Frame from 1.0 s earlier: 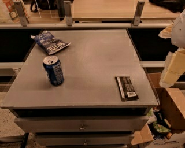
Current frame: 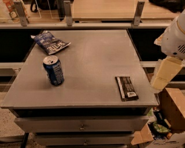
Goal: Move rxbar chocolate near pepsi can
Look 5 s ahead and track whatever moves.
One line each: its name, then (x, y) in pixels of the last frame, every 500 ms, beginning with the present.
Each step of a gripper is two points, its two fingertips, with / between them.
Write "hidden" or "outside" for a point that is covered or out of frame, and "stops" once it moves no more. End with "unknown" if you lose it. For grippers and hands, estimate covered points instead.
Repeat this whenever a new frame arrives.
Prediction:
dark chocolate rxbar: (127, 88) (127, 88) (127, 88) (127, 88) (127, 88) (127, 88) (125, 88) (124, 87) (124, 86) (118, 80) (106, 73)
robot gripper with yellow fingers: (155, 90)/(155, 43) (141, 98)/(146, 54) (132, 102)/(140, 62) (125, 102)/(135, 67) (122, 103)/(132, 71) (122, 101)/(132, 74) (123, 97)/(130, 79) (124, 94)/(129, 83) (123, 93)/(129, 83) (117, 86)/(123, 76) (106, 79)/(112, 69)

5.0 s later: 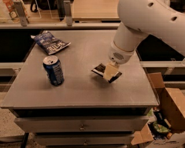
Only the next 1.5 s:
dark chocolate rxbar: (106, 73) (95, 72) (85, 73) (81, 75)
robot gripper with yellow fingers: (106, 79)/(112, 69) (95, 78)/(100, 69) (85, 78)/(90, 69) (80, 79)/(86, 69)

